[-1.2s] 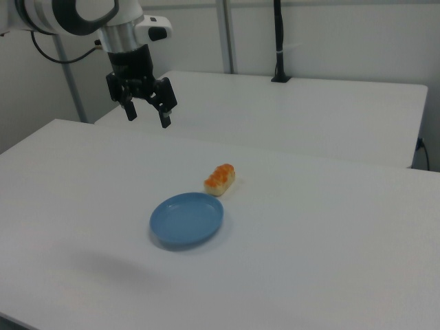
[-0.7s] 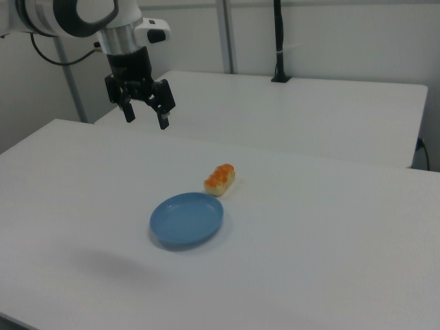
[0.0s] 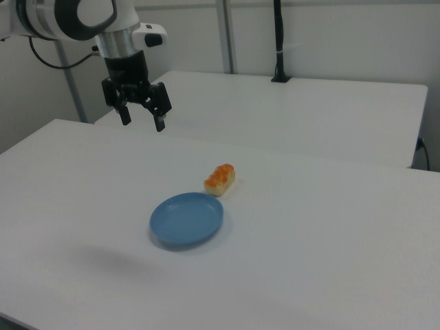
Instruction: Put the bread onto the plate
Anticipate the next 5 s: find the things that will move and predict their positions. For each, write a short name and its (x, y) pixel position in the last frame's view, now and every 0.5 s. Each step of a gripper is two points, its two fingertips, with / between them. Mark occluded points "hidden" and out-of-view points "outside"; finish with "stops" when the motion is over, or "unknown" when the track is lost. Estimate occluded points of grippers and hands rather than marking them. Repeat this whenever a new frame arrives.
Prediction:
orange-topped bread roll: (220, 180) (220, 180) (220, 180) (220, 180) (220, 180) (220, 180) (220, 180) (221, 179) (213, 185) (198, 197) (186, 207)
gripper: (161, 129)/(130, 124) (157, 129)/(126, 125) (158, 131)/(127, 127) (172, 134)/(142, 130) (201, 155)/(174, 150) (219, 173)/(193, 169) (225, 180)/(200, 175) (224, 185)/(210, 182) (223, 172)/(212, 171) (205, 178)/(193, 178) (189, 208)/(176, 208)

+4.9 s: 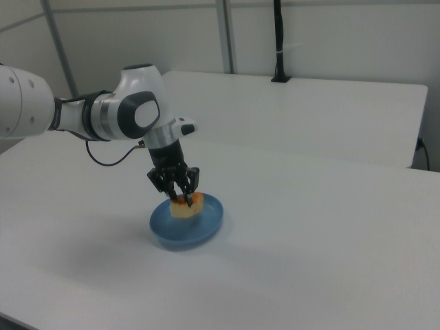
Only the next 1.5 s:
orange-topped bread roll: (187, 206) (183, 212) (179, 217) (177, 221)
gripper: (191, 203)/(179, 203) (185, 211)/(169, 210) (190, 208)/(163, 205) (185, 159)/(159, 152)

